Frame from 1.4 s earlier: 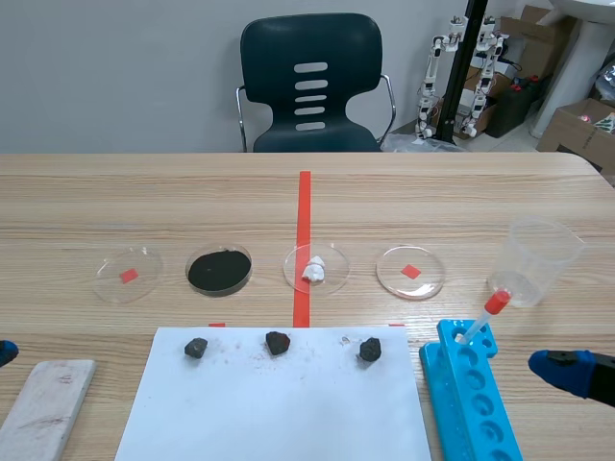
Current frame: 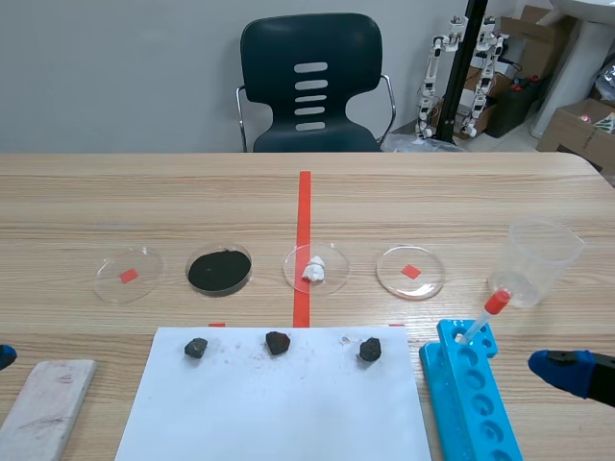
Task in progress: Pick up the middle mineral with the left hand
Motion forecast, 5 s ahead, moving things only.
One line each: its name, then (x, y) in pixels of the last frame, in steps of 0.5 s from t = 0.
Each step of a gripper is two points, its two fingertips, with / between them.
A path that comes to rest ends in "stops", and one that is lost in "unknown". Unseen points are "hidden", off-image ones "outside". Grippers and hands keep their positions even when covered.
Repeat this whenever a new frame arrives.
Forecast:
robot's left gripper: (10, 369)/outside (15, 333)/(108, 407) (103, 268)/(192, 317) (189, 272)/(281, 287) (224, 315)/(313, 319) (238, 317)/(320, 326) (234, 330)/(311, 339) (249, 338)/(325, 349) (251, 337)/(327, 347) (260, 339)/(316, 346) (275, 344)/(300, 347)

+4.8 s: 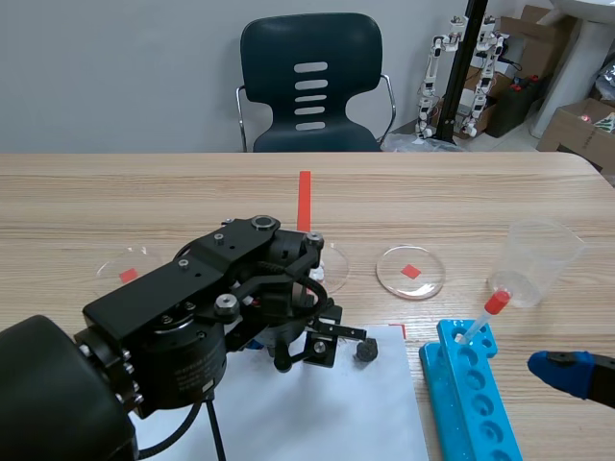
dark reddish-brown mineral: (275, 344) hidden hidden hidden (130, 288) (126, 308) (122, 334) stops
robot's left gripper: (270, 343)/(305, 347) (278, 344)/(296, 347) (275, 316)/(293, 318) (214, 247)/(235, 247) (152, 271)/(175, 279) (117, 315)/(142, 327) (118, 329)/(143, 342) stops

